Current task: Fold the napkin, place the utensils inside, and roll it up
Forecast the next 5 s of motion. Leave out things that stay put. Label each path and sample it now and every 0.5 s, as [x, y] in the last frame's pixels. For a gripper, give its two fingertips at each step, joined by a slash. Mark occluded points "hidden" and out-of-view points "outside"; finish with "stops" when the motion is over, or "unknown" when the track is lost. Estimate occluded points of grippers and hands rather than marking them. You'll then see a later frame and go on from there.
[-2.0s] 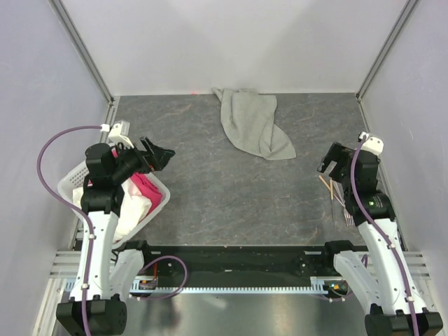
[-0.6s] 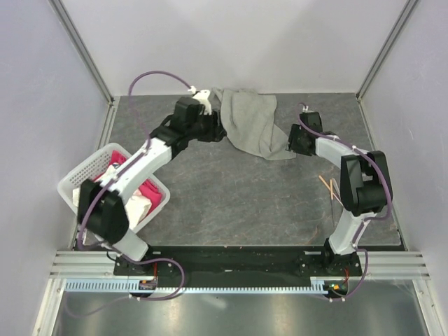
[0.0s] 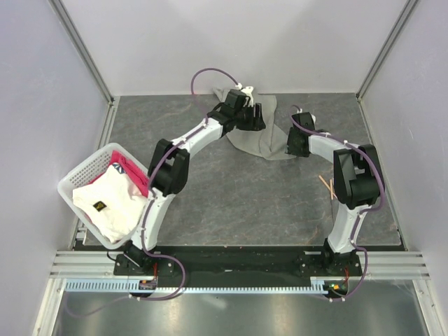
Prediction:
grey cloth napkin: [253, 126] [253, 126] [253, 126] [255, 131] [259, 151] stops
robot's left gripper: [254, 126]/[265, 127] [258, 130]/[269, 130] [266, 135]/[270, 135] [259, 146]/[259, 146] [254, 207]/[260, 208] [239, 155]/[251, 155] [254, 151]/[267, 152] [247, 150]/[261, 151] [243, 144]/[257, 146] [255, 141]/[260, 142] [247, 144]/[256, 146]
robot's right gripper: [290, 152]/[299, 154] [291, 152]/[297, 154] [292, 152]/[294, 153] [295, 157]/[295, 157] [304, 167]/[304, 167] [305, 170]/[305, 170] [303, 171]/[303, 171] [301, 174]/[301, 174] stops

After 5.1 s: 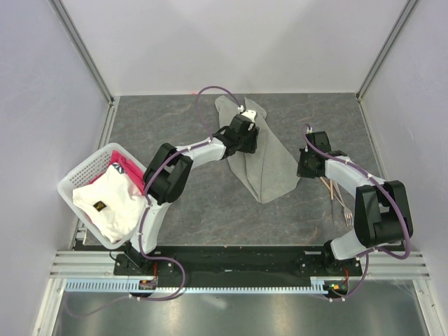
grey cloth napkin: [259, 153] [259, 153] [259, 153] [259, 153] [255, 153] [251, 155] [251, 155] [251, 155] [251, 155] [252, 152] [255, 142]
robot's left gripper: [247, 145]/[256, 147] [241, 145]/[251, 147] [246, 145]/[253, 147] [250, 147]/[250, 147] [232, 144]/[240, 146] [194, 174]/[209, 174] [205, 176]/[214, 176] [206, 176]/[214, 177] [209, 176]/[211, 176] [211, 181]/[211, 181] [199, 151]/[199, 151]
robot's right gripper: [300, 174]/[300, 174] [299, 174]/[299, 174] [299, 174]/[299, 174] [299, 174]/[299, 174] [300, 174]/[300, 174] [300, 174]/[300, 174] [300, 174]/[300, 174] [300, 174]/[300, 174] [300, 174]/[300, 174] [302, 168]/[302, 168] [321, 127]/[321, 127]

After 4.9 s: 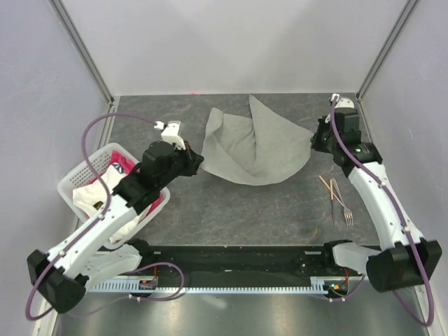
grey cloth napkin: [255, 146] [255, 133] [255, 120] [256, 117] [258, 160] [251, 166] [249, 167] [249, 167] [248, 166] [245, 165] [244, 164]
robot's left gripper: [202, 157]/[202, 157] [191, 108]/[191, 108] [196, 81]/[196, 81] [155, 96]/[155, 96] [177, 82]/[177, 82] [186, 109]/[195, 104] [184, 99]/[197, 93] [209, 151]/[222, 147] [226, 187]/[239, 186] [220, 198]/[232, 197] [218, 199]/[230, 198]
robot's right gripper: [314, 139]/[314, 139] [331, 93]/[331, 93] [330, 67]/[330, 67] [373, 69]/[373, 69] [338, 71]/[338, 71] [280, 96]/[294, 97] [283, 105]/[299, 108] [267, 127]/[280, 132] [253, 120]/[263, 127] [249, 112]/[257, 120] [249, 105]/[255, 115]

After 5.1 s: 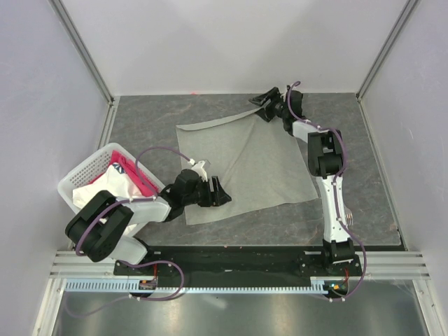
robot's left gripper: [218, 199]/[231, 198] [219, 198]/[232, 197] [221, 166]/[237, 168] [176, 144]/[194, 143] [170, 148]/[189, 150] stops
robot's right gripper: [250, 101]/[254, 111] [247, 89]/[250, 99] [253, 100]/[260, 109] [282, 133]/[296, 138] [315, 187]/[325, 192] [316, 190]/[323, 194] [314, 191]/[320, 194] [315, 192]/[320, 195] [316, 192]/[319, 193] [318, 191]/[318, 191] [330, 188]/[330, 188]

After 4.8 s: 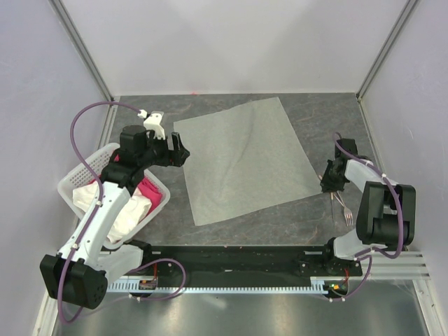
grey cloth napkin: [246, 160] [245, 161] [237, 160] [227, 157] [221, 152] [220, 150] stops
robot's right gripper: [324, 190]/[324, 190] [331, 184]/[331, 184] [269, 158]/[269, 158] [213, 147]/[213, 147] [194, 136]/[194, 136] [187, 126]/[187, 126] [185, 121]/[185, 121] [183, 124]/[183, 124] [182, 123]/[182, 124] [180, 124]/[187, 130] [238, 100]/[249, 104]

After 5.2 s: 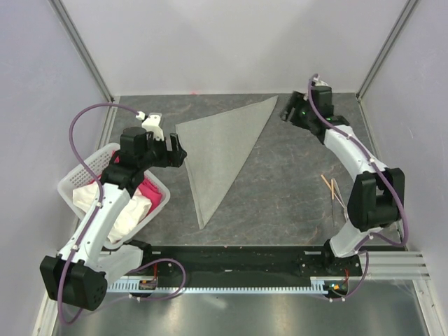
wooden-handled knife: [333, 199] [333, 199] [333, 199] [325, 200] [310, 196] [282, 183] [237, 164] [223, 150] [223, 149] [228, 148] [228, 148]
wooden-handled knife: [333, 191] [333, 191] [334, 192] [336, 191] [327, 188] [299, 182] [296, 185] stops
robot's right gripper: [280, 115]/[294, 120] [326, 173]/[340, 178] [328, 187]/[336, 188] [328, 187]/[329, 187] [315, 182]/[315, 182] [284, 173]/[284, 173] [243, 149]/[243, 149] [229, 140]/[230, 140] [231, 136]/[231, 136] [232, 133]/[238, 138] [250, 136]/[261, 139]

